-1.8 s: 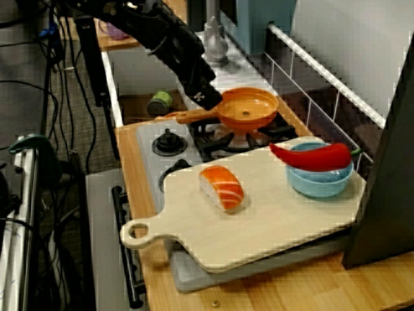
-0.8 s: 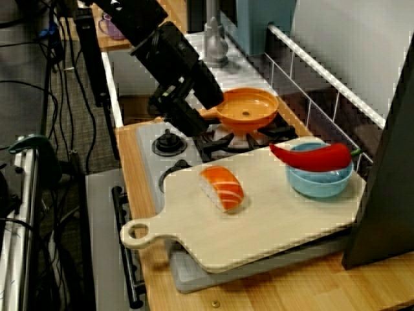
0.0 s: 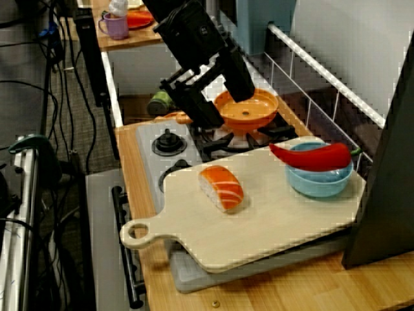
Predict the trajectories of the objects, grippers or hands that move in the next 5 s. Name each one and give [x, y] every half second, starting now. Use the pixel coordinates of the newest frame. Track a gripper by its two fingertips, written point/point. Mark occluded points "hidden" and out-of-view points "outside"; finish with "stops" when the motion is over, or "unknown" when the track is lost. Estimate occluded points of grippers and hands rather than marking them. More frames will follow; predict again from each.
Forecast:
black robot gripper: [215, 125]/[245, 97] [192, 155]/[234, 125] [191, 179]/[227, 141] [197, 180]/[233, 141] [210, 178]/[246, 141] [208, 174]/[245, 139] [202, 173]/[239, 139] [199, 177]/[236, 143] [196, 186]/[233, 153] [199, 201]/[237, 168] [206, 208]/[243, 177]

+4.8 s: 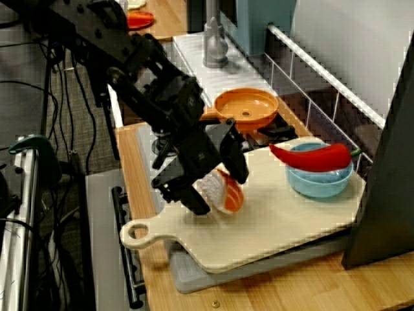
salmon sushi toy: [222, 190] [224, 187] [227, 183] [243, 138] [257, 91] [255, 58] [244, 60] [236, 74] [239, 78] [241, 89] [238, 100]
black robot gripper: [203, 211]/[242, 178] [211, 203]/[245, 176] [218, 196]/[247, 173] [234, 153]/[260, 128] [250, 104]/[270, 80] [248, 71]/[264, 49] [238, 72]/[254, 50] [230, 86]/[246, 63] [233, 91]/[249, 67] [235, 99]/[251, 76] [232, 108]/[246, 81]

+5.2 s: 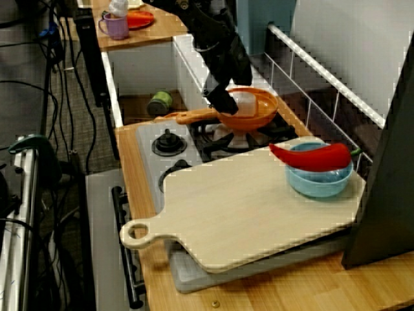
black robot gripper: [230, 111]/[245, 82] [229, 112]/[242, 85] [229, 113]/[240, 84] [230, 114]/[239, 84] [231, 115]/[237, 83] [245, 121]/[250, 87] [259, 127]/[264, 90] [276, 133]/[280, 95] [294, 139]/[296, 101] [308, 148]/[309, 108] [318, 159]/[319, 118]

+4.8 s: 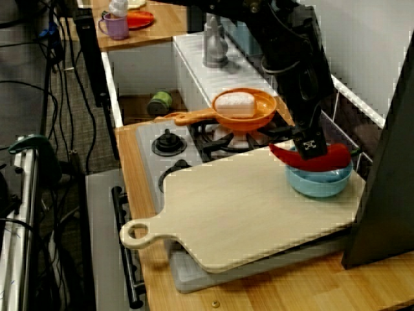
red chili pepper: [315, 157] [315, 157] [315, 157] [315, 152] [303, 132] [276, 117] [238, 104] [212, 113] [203, 133] [212, 153] [228, 171]
black robot gripper: [314, 155]/[316, 114] [322, 165]/[323, 124] [330, 178]/[330, 136] [326, 166]/[327, 140] [314, 145]/[315, 121] [285, 128]/[288, 105] [246, 114]/[250, 93] [218, 124]/[225, 102] [210, 145]/[217, 122] [217, 166]/[225, 141] [232, 184]/[239, 159]

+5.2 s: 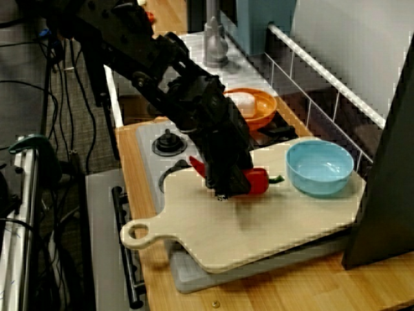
black robot gripper: [238, 192]/[245, 167] [231, 189]/[238, 156] [224, 178]/[230, 141] [220, 148]/[225, 113] [216, 117]/[220, 86] [212, 107]/[216, 76] [212, 99]/[214, 69] [212, 92]/[213, 63] [223, 97]/[225, 68] [233, 97]/[236, 69] [236, 95]/[239, 68]

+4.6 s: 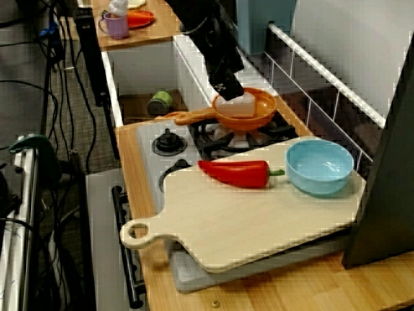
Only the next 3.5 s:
black robot gripper: [234, 96]/[237, 68] [236, 95]/[239, 68] [239, 94]/[241, 67] [240, 95]/[242, 68] [239, 102]/[241, 76] [241, 116]/[244, 87] [245, 115]/[247, 90] [245, 111]/[246, 89]

